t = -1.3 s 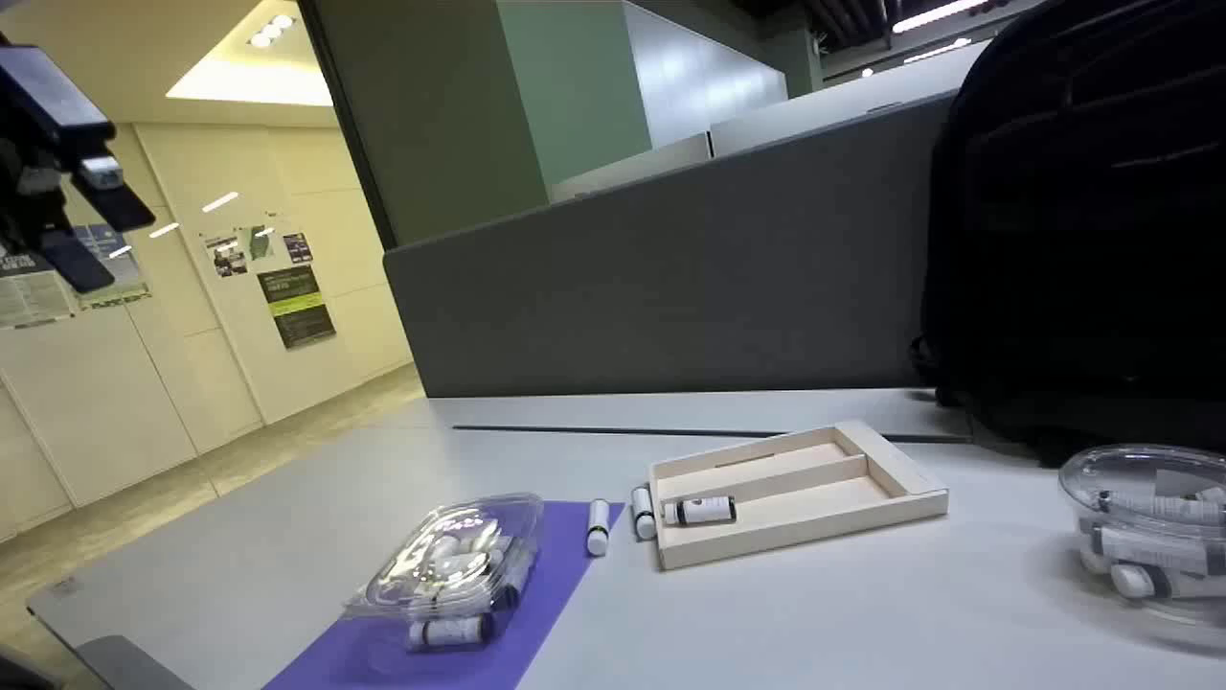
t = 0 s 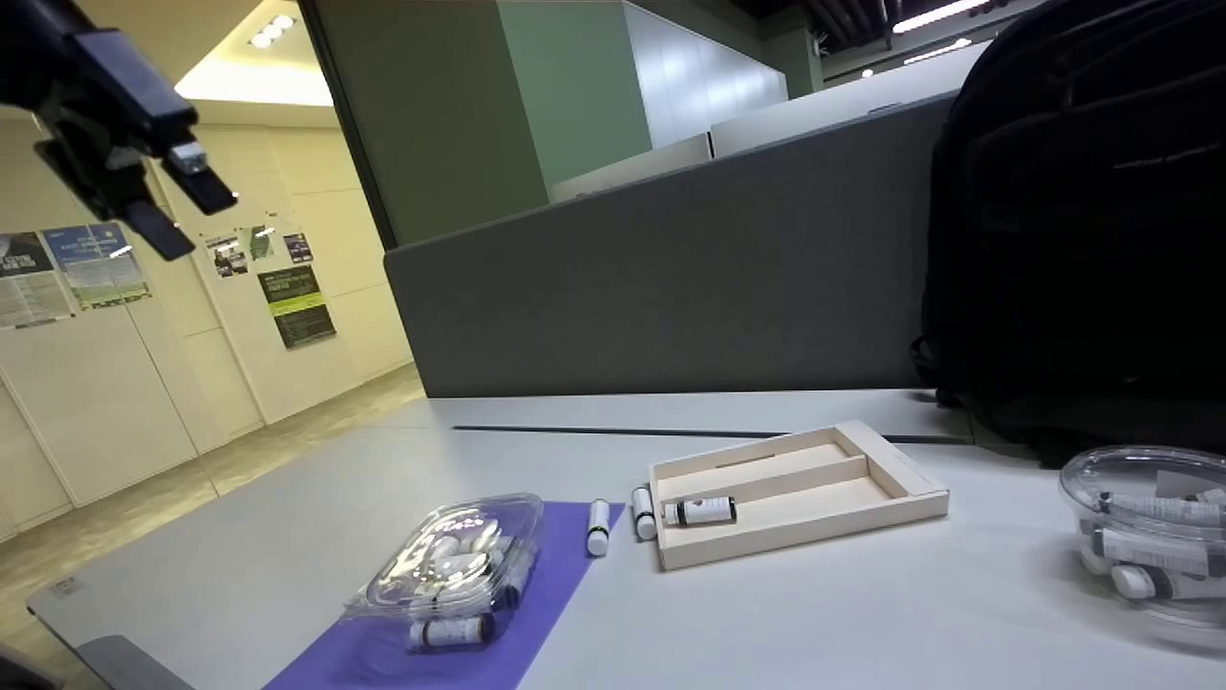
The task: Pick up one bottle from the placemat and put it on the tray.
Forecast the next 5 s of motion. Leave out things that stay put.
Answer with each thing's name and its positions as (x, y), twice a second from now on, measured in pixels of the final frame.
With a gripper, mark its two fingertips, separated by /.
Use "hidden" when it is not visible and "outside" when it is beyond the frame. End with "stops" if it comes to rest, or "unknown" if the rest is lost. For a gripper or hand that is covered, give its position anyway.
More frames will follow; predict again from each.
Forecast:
gripper: (223, 204)/(183, 248) (418, 233)/(363, 252) (517, 277)/(442, 296) (531, 281)/(453, 301) (599, 336)/(524, 350) (640, 414)/(569, 425) (627, 452)/(557, 461) (626, 480)/(556, 488) (632, 504)/(562, 510) (636, 509)/(568, 517) (619, 522)/(586, 526)

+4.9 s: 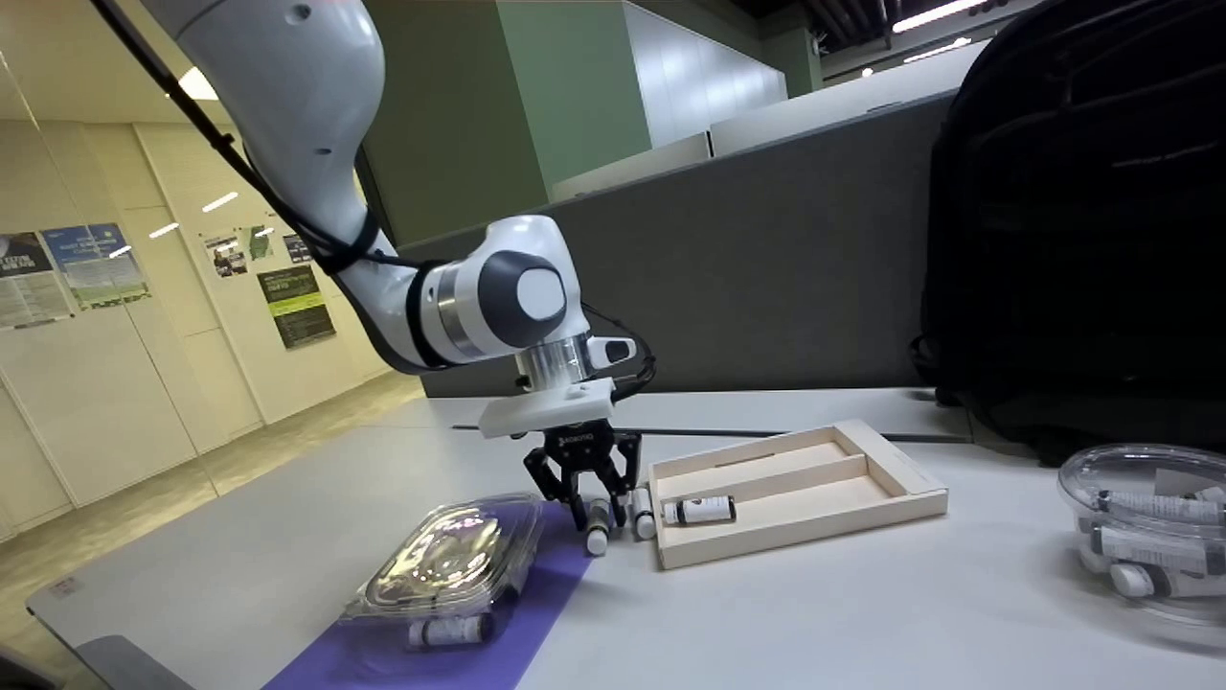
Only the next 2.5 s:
small white bottle with dark band: (598, 527) (598, 518) (632, 485) (662, 467) (686, 458) (700, 462)
gripper: (622, 521)/(585, 525) (611, 519)/(591, 522) (645, 474)/(625, 478) (685, 449)/(664, 452) (700, 460)/(678, 463) (714, 464)/(693, 465)

